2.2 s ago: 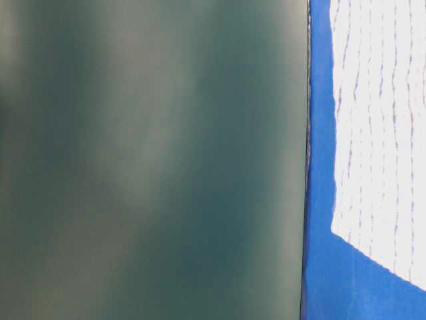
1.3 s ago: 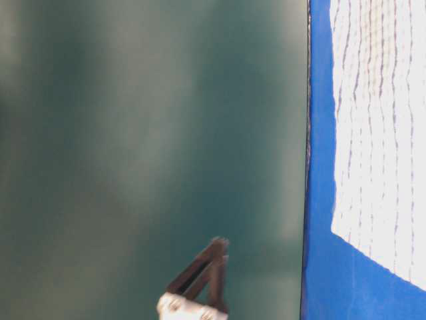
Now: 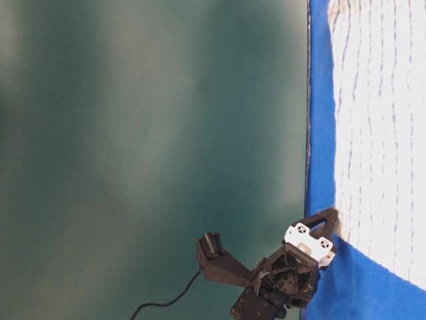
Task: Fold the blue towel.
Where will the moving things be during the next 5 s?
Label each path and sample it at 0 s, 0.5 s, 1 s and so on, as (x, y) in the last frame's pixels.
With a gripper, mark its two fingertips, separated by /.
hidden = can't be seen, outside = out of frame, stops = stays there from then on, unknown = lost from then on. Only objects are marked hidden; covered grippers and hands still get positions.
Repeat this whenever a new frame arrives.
white towel with blue stripes: (378, 110) (378, 110) (368, 113) (364, 116) (364, 120) (387, 124) (398, 127) (401, 130) stops
left gripper: (337, 213)/(333, 209) (335, 213)/(332, 211) (310, 216)/(307, 213) (298, 223)/(295, 220) (302, 235)/(299, 233) (338, 253)/(335, 249) (357, 261)/(350, 257) (368, 263)/(344, 258) (367, 254)/(346, 249) (365, 242)/(355, 238) (375, 241)/(370, 237)

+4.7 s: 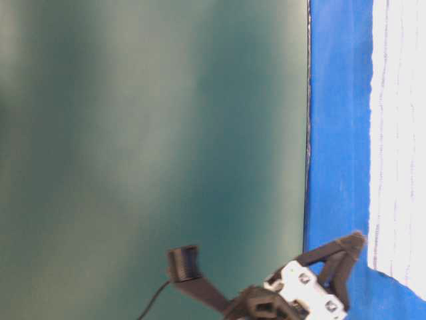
white towel with blue stripes: (401, 130) (401, 130) (401, 130) (371, 125) (353, 119) (338, 107) (313, 87) (326, 17) (356, 10) (376, 26) (380, 61)
left gripper: (365, 237)/(359, 233) (382, 243)/(378, 240) (381, 244)/(378, 241) (319, 245)/(316, 241) (289, 238)/(285, 233) (269, 193)/(264, 187) (248, 98)/(242, 92) (261, 0)/(253, 0) (330, 0)/(323, 0) (376, 12)/(369, 9) (360, 48)/(352, 40)
right gripper: outside outside outside outside outside (223, 12)/(220, 15) (219, 53)/(216, 56) (219, 59)/(216, 63) (243, 79)/(239, 82) (268, 104)/(264, 107) (276, 120)/(273, 123)

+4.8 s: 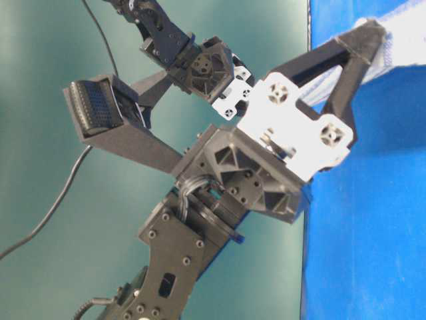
white towel with blue stripes: (381, 52) (380, 73) (379, 90) (379, 90) (379, 90) (379, 90) (379, 90) (379, 90) (378, 90) (372, 90) (365, 91)
left gripper: (385, 28)/(377, 21) (326, 75)/(317, 67) (260, 127)/(251, 119) (187, 193)/(179, 189) (194, 218)/(185, 213) (229, 171)/(221, 167) (288, 148)/(282, 145) (331, 139)/(326, 136) (330, 141)/(326, 136) (317, 143)/(313, 139) (304, 145)/(300, 141)
right gripper: (283, 123)/(280, 125) (267, 117)/(263, 119) (240, 97)/(236, 100) (190, 32)/(185, 34) (199, 5)/(194, 7) (234, 27)/(229, 30) (288, 52)/(283, 55) (333, 63)/(330, 66) (329, 65)/(326, 68) (319, 63)/(316, 67) (301, 59)/(297, 63)

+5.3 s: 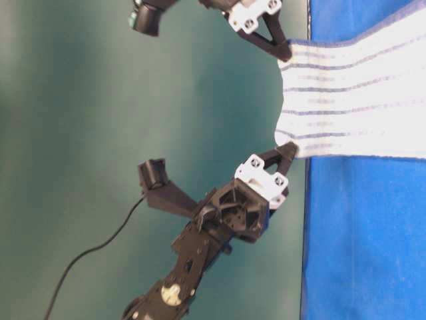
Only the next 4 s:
white towel with blue stripes: (361, 92) (368, 83) (388, 80) (400, 84) stops
left gripper: (296, 146)/(292, 143) (326, 141)/(320, 136) (377, 149)/(370, 142) (413, 153)/(405, 145) (425, 153)/(420, 143) (351, 177)/(330, 169) (217, 269)/(205, 263) outside outside
right gripper: (291, 57)/(287, 61) (322, 26)/(317, 30) (367, 1)/(361, 4) (410, 2)/(404, 6) (424, 3)/(406, 6) (363, 7)/(369, 1) outside outside outside

